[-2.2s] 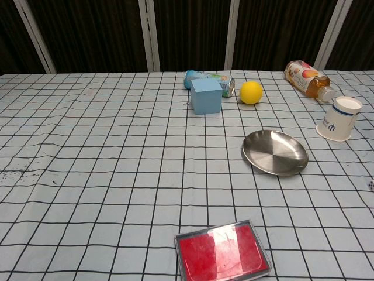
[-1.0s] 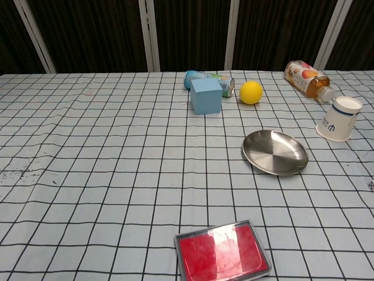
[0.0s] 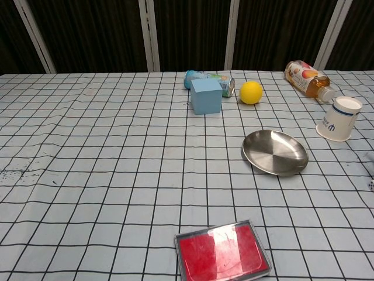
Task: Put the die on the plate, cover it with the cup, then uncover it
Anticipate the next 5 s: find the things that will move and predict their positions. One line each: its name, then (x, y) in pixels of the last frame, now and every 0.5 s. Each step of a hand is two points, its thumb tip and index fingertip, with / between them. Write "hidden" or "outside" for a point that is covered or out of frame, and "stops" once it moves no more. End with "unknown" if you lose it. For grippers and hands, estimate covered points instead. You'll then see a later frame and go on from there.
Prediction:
white die: (373, 186) (373, 186) (373, 186) (373, 184) (347, 119) (279, 121) (265, 140) (273, 149) (280, 153) stops
robot hand with orange thumb tip: outside outside outside outside (347, 125)/(349, 111) (278, 125)/(279, 113) (264, 143)/(265, 133) (275, 152)/(269, 138) (286, 132)/(275, 100) (310, 118)/(299, 79) (339, 120)/(327, 85)

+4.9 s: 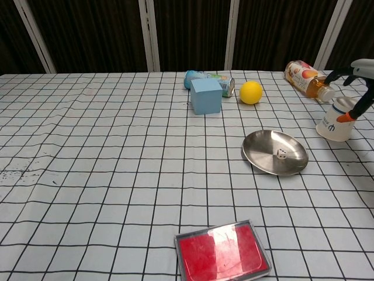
white paper cup: (339, 119) (339, 119) (342, 123) (345, 121) (321, 113) (296, 119) (286, 135) (278, 139) (270, 129) (274, 131) (280, 141)
robot hand with orange thumb tip: (337, 119)/(325, 83) (346, 120)/(336, 94) (349, 121)/(342, 100) (351, 119)/(345, 98) (328, 111)/(319, 89) (304, 117)/(293, 95) (294, 133)/(282, 111) (284, 138)/(274, 115) (275, 129)/(268, 107) (279, 132)/(270, 109) (288, 143)/(274, 118)

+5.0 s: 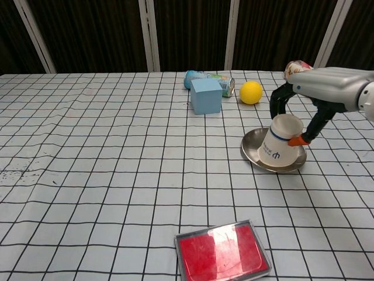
white paper cup: (280, 141) (269, 139) (278, 133) (292, 142) (263, 145) (262, 133) (281, 134) (278, 142) (268, 126) (292, 104) (327, 116)
round metal plate: (274, 150) (274, 150) (275, 148) (284, 153) (281, 160) (275, 157) (270, 146) (277, 153) stops
robot hand with orange thumb tip: (288, 143)/(274, 118) (272, 140)/(262, 117) (282, 135)/(274, 112) (297, 145)/(287, 122) (268, 146)/(257, 122) (266, 135)/(259, 112) (286, 137)/(279, 114) (283, 146)/(273, 122) (272, 130)/(264, 107) (295, 109)/(289, 85) (332, 122)/(320, 95)

